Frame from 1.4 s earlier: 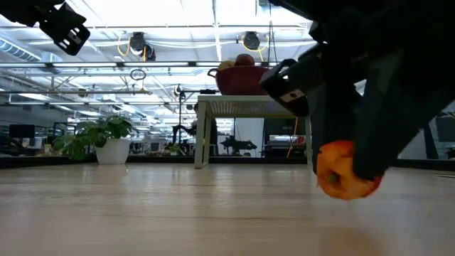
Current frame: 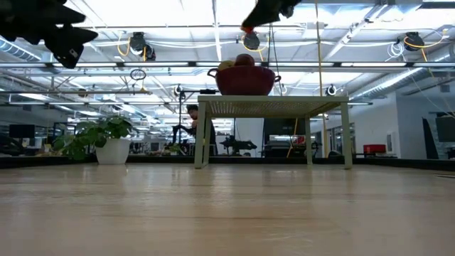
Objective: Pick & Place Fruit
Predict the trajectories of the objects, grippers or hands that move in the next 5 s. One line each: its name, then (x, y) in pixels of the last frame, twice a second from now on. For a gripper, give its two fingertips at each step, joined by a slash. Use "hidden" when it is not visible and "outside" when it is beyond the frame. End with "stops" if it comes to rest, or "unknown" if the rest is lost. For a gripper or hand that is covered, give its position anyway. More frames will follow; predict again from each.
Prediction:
orange-red apple: (250, 26) (254, 41) (258, 57) (261, 67) hidden hidden hidden hidden hidden hidden hidden
robot's left gripper: (94, 34)/(81, 18) (100, 42)/(91, 27) (100, 42)/(91, 27) (101, 42)/(92, 27) (101, 42)/(92, 27) (101, 42)/(92, 27) (101, 42)/(91, 28) (99, 40)/(88, 25) (93, 36)/(80, 20) stops
robot's right gripper: (251, 26)/(253, 27) (255, 44)/(257, 44) (258, 60)/(259, 60) (258, 59)/(259, 60) (256, 62)/(257, 63) (254, 61)/(257, 61) (259, 27)/(261, 29) (272, 4)/(272, 8) outside outside outside

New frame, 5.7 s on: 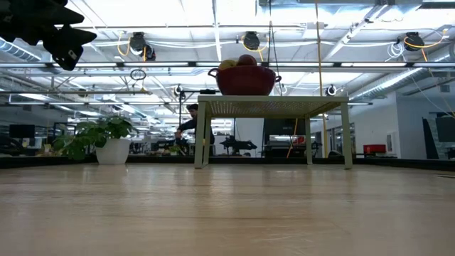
small red fruit: hidden hidden hidden hidden hidden hidden hidden hidden (330, 38) (270, 6) (257, 20)
robot's left gripper: (94, 36)/(81, 20) (94, 36)/(81, 20) (94, 36)/(81, 20) (94, 36)/(81, 20) (94, 36)/(81, 20) (100, 41)/(90, 26) stops
robot's right gripper: outside outside outside outside outside outside outside outside (309, 13)/(309, 28) outside (257, 9)/(260, 14)

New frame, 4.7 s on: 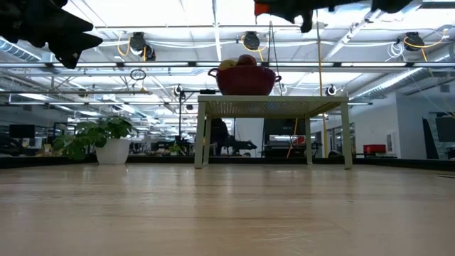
small red fruit: (262, 8) (253, 28) (250, 44) (247, 53) hidden hidden hidden hidden hidden hidden hidden
robot's right gripper: (261, 2)/(265, 9) (253, 26)/(256, 29) (250, 47)/(254, 48) (247, 56)/(250, 57) stops

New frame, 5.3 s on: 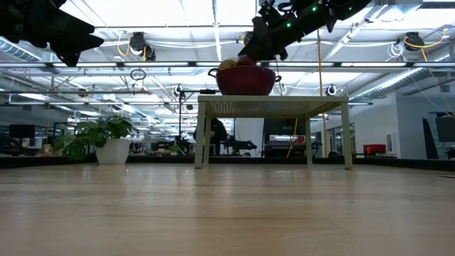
robot's right gripper: (246, 54)/(252, 58) (254, 34)/(260, 39) (280, 23)/(283, 31) (343, 34)/(346, 41) (425, 24)/(428, 26) outside outside outside outside outside outside

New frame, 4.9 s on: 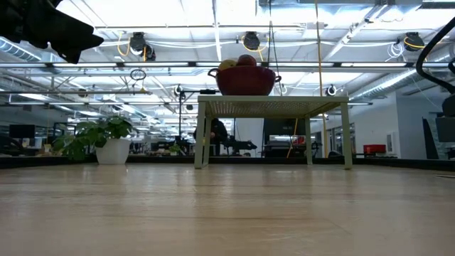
knife with wooden handle: (451, 176) (451, 176) (451, 173) (450, 170) (449, 155) (447, 131) (431, 106) (392, 83) (352, 63) (329, 57) (318, 60)
robot's left gripper: (102, 40)/(92, 30) (102, 40)/(92, 31) (102, 40)/(92, 31) (102, 41)/(92, 30) (102, 40)/(92, 30) (102, 40)/(92, 30) (102, 39)/(92, 29) (104, 31)/(94, 20) stops
robot's right gripper: outside outside outside outside outside outside (430, 89)/(437, 91) (386, 73)/(391, 76) (340, 49)/(343, 53) (324, 47)/(326, 51) (314, 53)/(317, 57)

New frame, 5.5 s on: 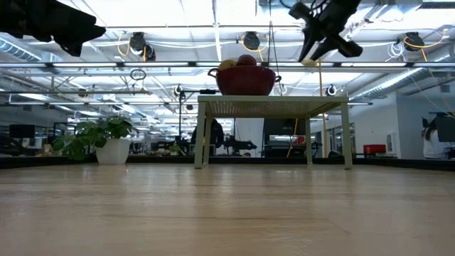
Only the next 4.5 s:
knife with wooden handle: (306, 63) (306, 82) (306, 86) (306, 89) (307, 91) stops
robot's right gripper: (303, 59)/(307, 62) (305, 77)/(309, 79) (304, 83)/(308, 84) (305, 84)/(309, 86) (305, 90)/(309, 91) (304, 93)/(308, 95) (303, 94)/(308, 96) (300, 93)/(309, 96) (299, 87)/(306, 90) (311, 62)/(314, 63)

